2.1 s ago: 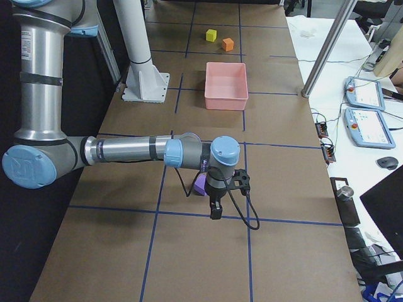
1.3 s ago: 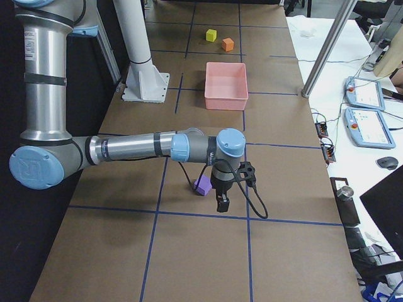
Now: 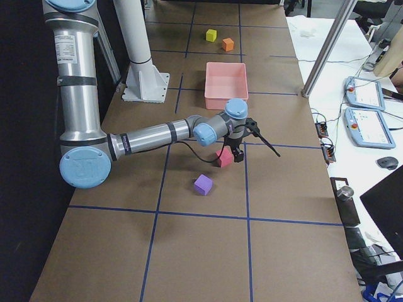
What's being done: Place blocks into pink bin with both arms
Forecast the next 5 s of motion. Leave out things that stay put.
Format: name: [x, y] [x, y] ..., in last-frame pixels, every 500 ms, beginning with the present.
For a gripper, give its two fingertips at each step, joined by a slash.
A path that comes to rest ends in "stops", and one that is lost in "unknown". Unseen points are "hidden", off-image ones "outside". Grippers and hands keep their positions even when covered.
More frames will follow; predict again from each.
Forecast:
red block: [225, 157] [224, 158] [226, 152] [230, 143] [233, 132] [239, 101] [237, 93] [234, 93] stops
robot's left gripper: outside outside outside outside outside outside/[232, 0] [234, 6]/[229, 11] [233, 13]/[228, 17] [232, 21]/[228, 26] [234, 27]/[228, 33] [235, 31]/[226, 35]
robot's right gripper: [227, 145]/[236, 160] [222, 144]/[230, 158] [219, 151]/[227, 164] [220, 151]/[226, 160] [231, 129]/[235, 138] [238, 98]/[240, 106] [235, 75]/[234, 83] [231, 71]/[229, 81] [236, 70]/[236, 81] [245, 75]/[247, 87] [248, 85]/[251, 97]

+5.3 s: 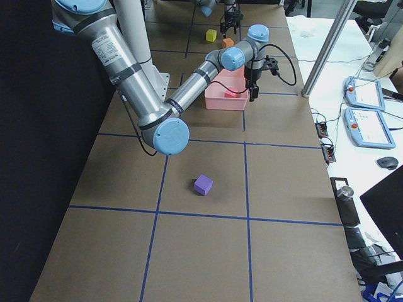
orange block: [228, 45] [228, 45] [229, 45] [230, 44] [231, 42] [233, 42] [233, 57] [233, 72] [233, 80] stops
robot's left gripper: [235, 32]/[225, 36] [233, 34]/[224, 38] [232, 39]/[222, 42] [231, 42]/[225, 44] [233, 42]/[228, 44] [237, 37]/[233, 40] [233, 47]/[231, 51] [230, 51]/[227, 58] stops
robot's right gripper: [247, 88]/[251, 101] [246, 90]/[251, 103] [246, 91]/[250, 104] [246, 93]/[250, 106] [245, 104]/[251, 117] [237, 125]/[246, 140] [226, 144]/[235, 159] [217, 157]/[227, 171] [206, 164]/[219, 177] [199, 173]/[213, 185] [195, 183]/[209, 194]

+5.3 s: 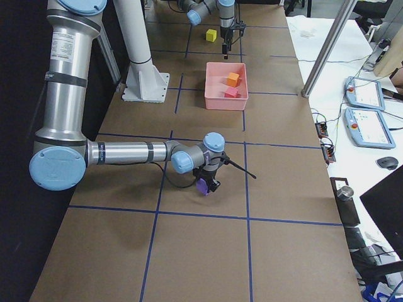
purple block: [204, 186] [213, 167] [222, 148] [219, 116] [217, 83] [216, 71] [217, 77] [219, 82] stops
robot's left gripper: [230, 49]/[227, 57] [235, 40]/[229, 47] [236, 28]/[229, 35] [230, 23]/[223, 29] [222, 21]/[215, 26] [220, 20]/[213, 25] [218, 21]/[212, 26] [218, 23]/[213, 28] [216, 25]/[212, 30] [213, 29]/[209, 34] [213, 33]/[210, 37]
robot's right gripper: [197, 182]/[210, 192] [207, 171]/[216, 179] [218, 145]/[223, 154] [223, 99]/[224, 109] [217, 75]/[215, 83] [215, 69]/[213, 75] [218, 67]/[216, 77] [218, 72]/[217, 82] [217, 74]/[216, 85] [217, 76]/[216, 87] [220, 77]/[221, 88]

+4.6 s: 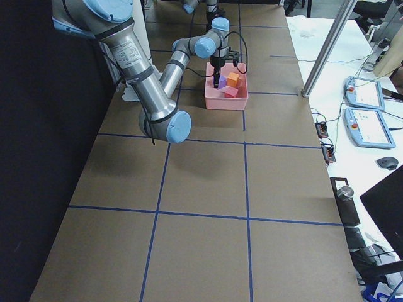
yellow block: hidden [212, 35] [217, 35] [224, 35] [223, 51] [218, 76] [215, 91] stops
robot's left gripper: [213, 29]/[209, 35] [213, 33]/[210, 37] [217, 33]/[215, 37] [226, 32]/[224, 36] [228, 47]/[228, 52] [226, 63]/[227, 69] [225, 54]/[224, 63] [236, 34]/[232, 42] [246, 9]/[241, 16] outside/[231, 0] outside
robot's right gripper: [217, 77]/[216, 87] [222, 78]/[223, 89] [234, 90]/[238, 102] [236, 116]/[245, 130] [231, 140]/[241, 156] [227, 149]/[237, 165] [223, 156]/[232, 174] [209, 173]/[215, 193] [197, 184]/[202, 205] stops

